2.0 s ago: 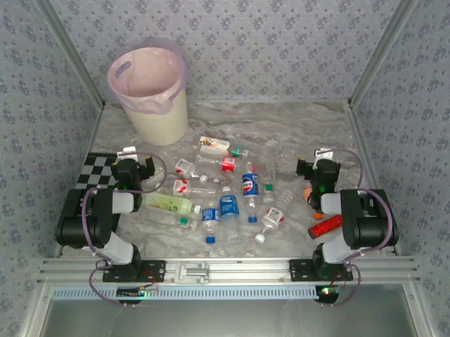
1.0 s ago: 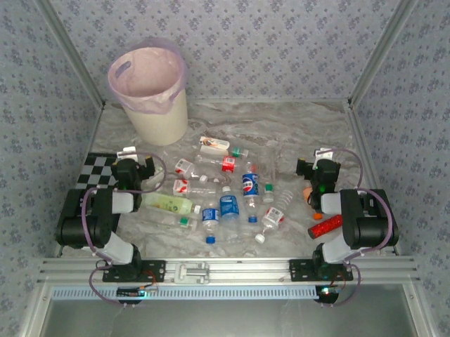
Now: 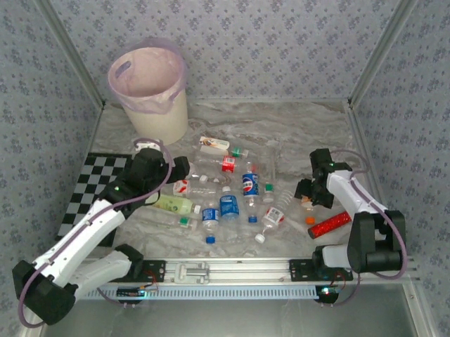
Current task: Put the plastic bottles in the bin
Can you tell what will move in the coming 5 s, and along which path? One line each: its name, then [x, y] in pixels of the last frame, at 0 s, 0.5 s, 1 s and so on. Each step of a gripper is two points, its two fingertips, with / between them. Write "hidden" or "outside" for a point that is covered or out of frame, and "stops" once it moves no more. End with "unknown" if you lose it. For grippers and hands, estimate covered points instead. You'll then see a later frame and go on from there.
orange-capped bottle: [307, 199] [289, 183] [271, 171] [254, 172] [243, 173] [242, 164] [198, 93] [166, 79] [153, 89] hidden hidden
robot's left gripper: [158, 166]/[183, 161] [172, 161]/[195, 156] [218, 153]/[233, 150] [234, 158]/[243, 156] [233, 154]/[243, 153] [232, 146]/[240, 144] [183, 77]/[191, 73] [135, 53]/[146, 47] [145, 92]/[157, 90] [145, 97]/[164, 94] [127, 66]/[152, 61]
robot's right gripper: [301, 197]/[320, 203] [307, 191]/[319, 195] [256, 173]/[263, 171] [242, 174]/[248, 171] [241, 171]/[246, 168] [237, 168]/[253, 159] [271, 159]/[294, 156] [279, 169]/[302, 168] [289, 177]/[313, 178] [289, 186]/[311, 194] [269, 220]/[292, 229]

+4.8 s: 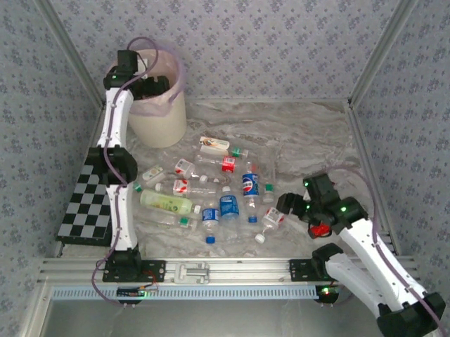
clear bottle with red and white label: [275, 215] [275, 214] [280, 214] [273, 187] [257, 179] [241, 170] [224, 141] [175, 90] [150, 66] [141, 56] [132, 48]
robot's left gripper: [142, 92]/[164, 87] [113, 55]/[144, 52] [175, 116]/[201, 118] [218, 138]/[235, 137] [233, 145]/[246, 140] [237, 146]/[246, 142] [219, 120]/[228, 117] [149, 64]/[160, 59] [125, 50]/[131, 41] [117, 43]/[120, 34] [108, 41]/[115, 33]
robot's right gripper: [281, 205]/[301, 213] [264, 217]/[287, 227] [272, 213]/[285, 219] [272, 194]/[281, 195] [245, 176]/[252, 172] [240, 178]/[251, 171] [252, 170]/[273, 163] [274, 172]/[296, 175] [280, 181]/[301, 186] [281, 184]/[303, 189] [280, 184]/[301, 190]

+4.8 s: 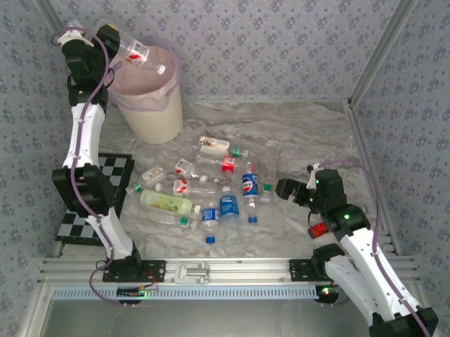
clear square bottle with green neck band: [268, 173] [268, 173] [268, 173] [268, 173] [268, 173] [268, 173] [269, 173] [271, 172] [261, 169] [251, 165] [235, 151]
cream bin with purple liner: [146, 91] [148, 100] [151, 109] stops
robot's left gripper: [106, 37]/[110, 28] [139, 69]/[148, 65] [150, 105]/[159, 103] [152, 113]/[169, 109] [130, 81]/[155, 78] [148, 124]/[176, 124] [179, 163]/[199, 159] [179, 163]/[199, 159] [207, 142]/[223, 137] [228, 144]/[241, 143] [228, 142]/[238, 141]
robot's right gripper: [279, 184]/[301, 190] [281, 184]/[303, 190] [282, 185]/[303, 190] [279, 189]/[302, 196] [273, 194]/[284, 197] [263, 188]/[277, 192] [259, 189]/[272, 193] [275, 183]/[283, 186] [260, 183]/[267, 182] [246, 185]/[252, 181] [239, 186]/[259, 176]

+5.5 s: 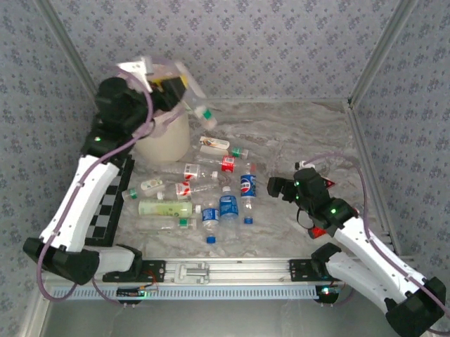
clear square bottle with green neck band: [191, 94] [167, 94] [144, 95] hidden hidden hidden hidden hidden hidden hidden hidden
Pepsi bottle: [248, 192] [248, 192] [248, 192] [248, 192] [248, 192] [248, 192] [249, 191] [250, 187] [251, 181] [249, 180] [247, 180]
robot's left gripper: [171, 80]/[183, 79] [113, 56]/[128, 54] [137, 87]/[149, 86] [148, 110]/[160, 110] [149, 114]/[169, 113] [134, 95]/[160, 94] [128, 112]/[156, 112] [180, 137]/[200, 139] [233, 143]/[250, 143] [242, 145]/[253, 144] [240, 154]/[250, 153]
robot's right gripper: [273, 181]/[297, 185] [278, 183]/[301, 191] [281, 189]/[304, 197] [279, 191]/[302, 200] [270, 196]/[292, 204] [248, 201]/[266, 202] [242, 200]/[257, 201] [254, 194]/[265, 193] [247, 193]/[255, 189] [244, 192]/[251, 188] [242, 192]/[250, 189]

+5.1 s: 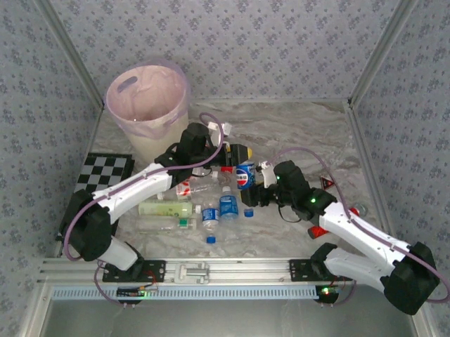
Pepsi bottle: [246, 180] [212, 142] [178, 104] [150, 80] [149, 105] [159, 115] [161, 116] stops
blue-label water bottle with white cap: [230, 214] [230, 214] [230, 214] [230, 214] [230, 214] [230, 214] [230, 214] [230, 214] [230, 214] [231, 214] [239, 206]
robot's left gripper: [241, 154]/[250, 153] [228, 120]/[238, 120] [173, 64]/[184, 64] [120, 55]/[133, 52] [140, 98]/[152, 95] [153, 106]/[166, 105] [139, 98]/[164, 98] [111, 78]/[141, 80] [212, 171]/[232, 174] [221, 203]/[241, 203] [233, 201]/[247, 202]
robot's right gripper: [240, 193]/[252, 188] [261, 178]/[285, 176] [273, 181]/[297, 184] [274, 182]/[297, 186] [274, 186]/[297, 189] [273, 187]/[295, 191] [266, 191]/[288, 194] [276, 184]/[297, 189] [288, 180]/[308, 189] stops

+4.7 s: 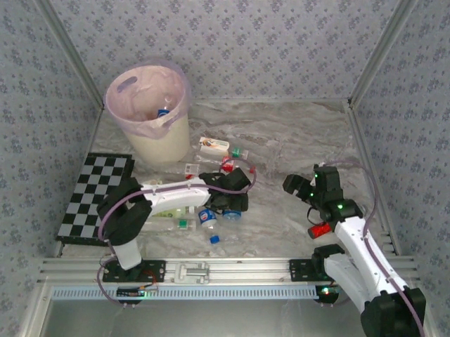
blue-label water bottle with white cap: [232, 214] [243, 201] [193, 131] [150, 78] [156, 109] [159, 112] stops
small blue-capped bottle: [209, 220] [209, 220] [210, 220] [210, 220] [210, 220] [210, 220] [210, 220] [210, 220] [210, 220] [218, 208] [237, 183]
robot's left gripper: [223, 205]/[242, 205] [239, 190]/[253, 191] [187, 81]/[200, 78] [132, 59]/[144, 54] [149, 103]/[160, 100] [152, 108]/[165, 106] [145, 102]/[166, 100] [127, 94]/[158, 94] [149, 143]/[173, 139] [151, 141]/[175, 135] [201, 141]/[222, 141]
robot's right gripper: [288, 181]/[308, 191] [290, 181]/[310, 192] [291, 183]/[310, 193] [293, 188]/[313, 198] [293, 190]/[313, 200] [292, 192]/[311, 202] [290, 191]/[309, 201] [258, 196]/[274, 197] [212, 229]/[228, 224] [212, 219]/[221, 216] [235, 188]/[242, 183]

